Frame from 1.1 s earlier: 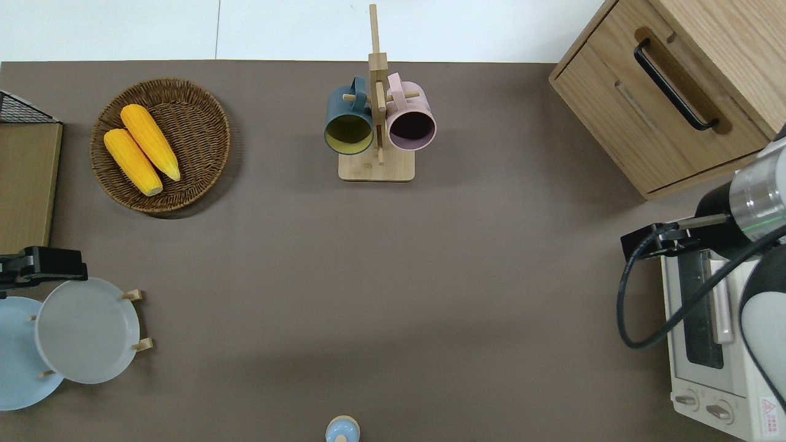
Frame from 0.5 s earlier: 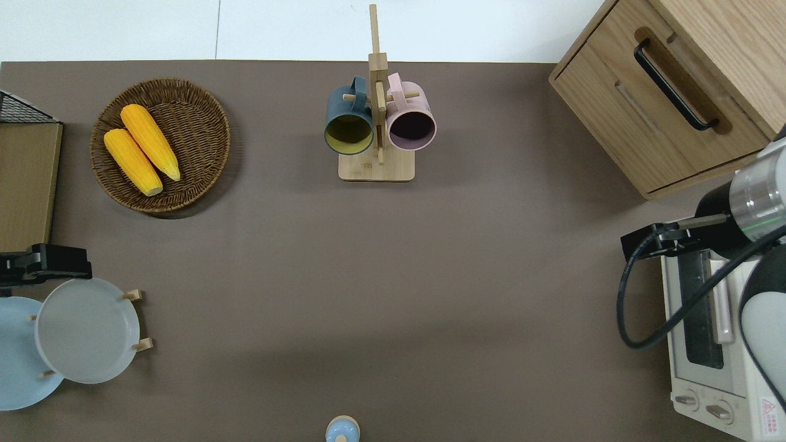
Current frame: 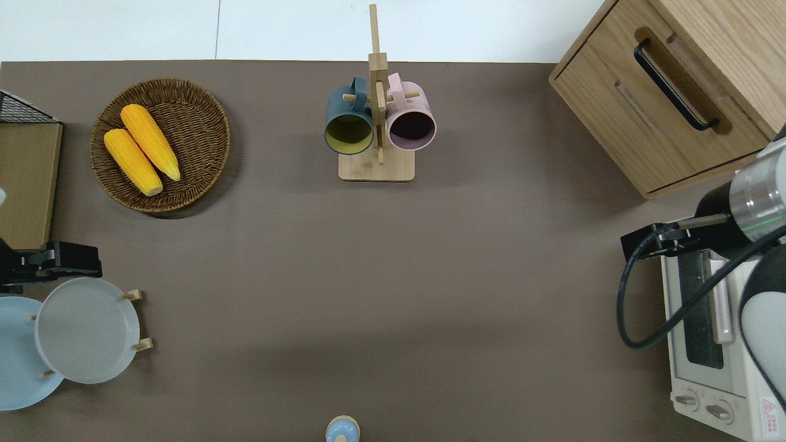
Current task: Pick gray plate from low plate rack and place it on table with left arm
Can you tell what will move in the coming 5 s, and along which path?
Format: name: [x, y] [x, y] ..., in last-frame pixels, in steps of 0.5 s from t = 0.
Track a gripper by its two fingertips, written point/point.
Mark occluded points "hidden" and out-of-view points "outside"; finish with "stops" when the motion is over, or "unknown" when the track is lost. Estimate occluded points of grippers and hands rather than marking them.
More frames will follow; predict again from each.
gray plate: [87, 330] [87, 330] [87, 330] [87, 330] [87, 330] [83, 330] [70, 329] [80, 326] [137, 315] [196, 301] [227, 299]
robot's left gripper: [96, 271]/[23, 287] [87, 280]/[9, 293] [82, 313]/[9, 318] [71, 339]/[3, 347] [59, 343]/[26, 347] [43, 339]/[36, 340] [21, 339]/[13, 340] [15, 336]/[7, 337] [94, 329]/[87, 330] [151, 314]/[145, 315] [190, 312]/[184, 313]

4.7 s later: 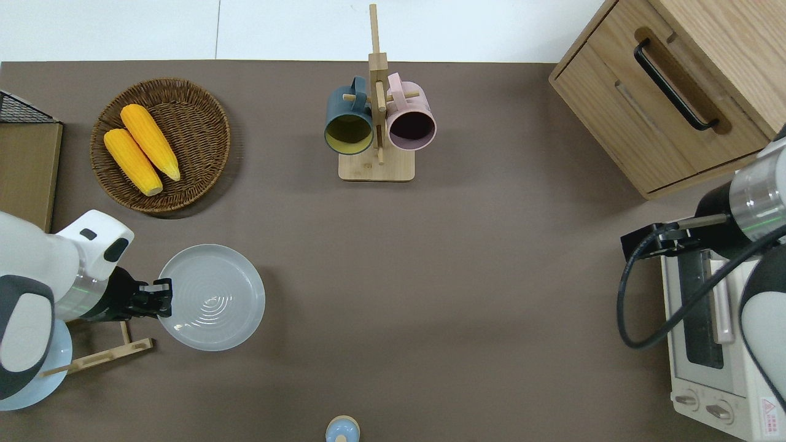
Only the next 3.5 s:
gray plate: [211, 297] [234, 301] [244, 300] [255, 298] [269, 296] stops
robot's left gripper: [167, 311]/[161, 313] [194, 313]/[189, 315] [203, 315]/[197, 316] [219, 312]/[214, 313] [230, 305]/[213, 310] [237, 288]/[190, 302] [189, 251]/[132, 267] [165, 244]/[101, 255]

